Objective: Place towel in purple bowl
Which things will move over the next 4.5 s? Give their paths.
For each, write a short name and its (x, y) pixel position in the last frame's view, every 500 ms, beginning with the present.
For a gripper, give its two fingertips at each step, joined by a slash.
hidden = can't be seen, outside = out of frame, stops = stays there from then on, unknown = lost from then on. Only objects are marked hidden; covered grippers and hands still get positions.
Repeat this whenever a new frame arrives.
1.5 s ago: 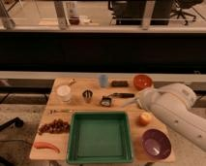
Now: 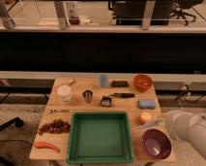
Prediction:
small gray towel: (149, 125) (151, 125) (152, 126) (152, 130) (154, 132) (154, 133) (154, 134) (156, 139) (156, 146) (156, 151)
robot's right gripper: (160, 120)/(159, 118) (160, 120)/(160, 118) (163, 121)/(162, 119) (165, 124)/(164, 122) (165, 126)/(165, 124) (166, 127)/(165, 125) (170, 138)/(162, 117) (174, 144)/(162, 111) (173, 144)/(161, 111) (169, 139)/(161, 108)

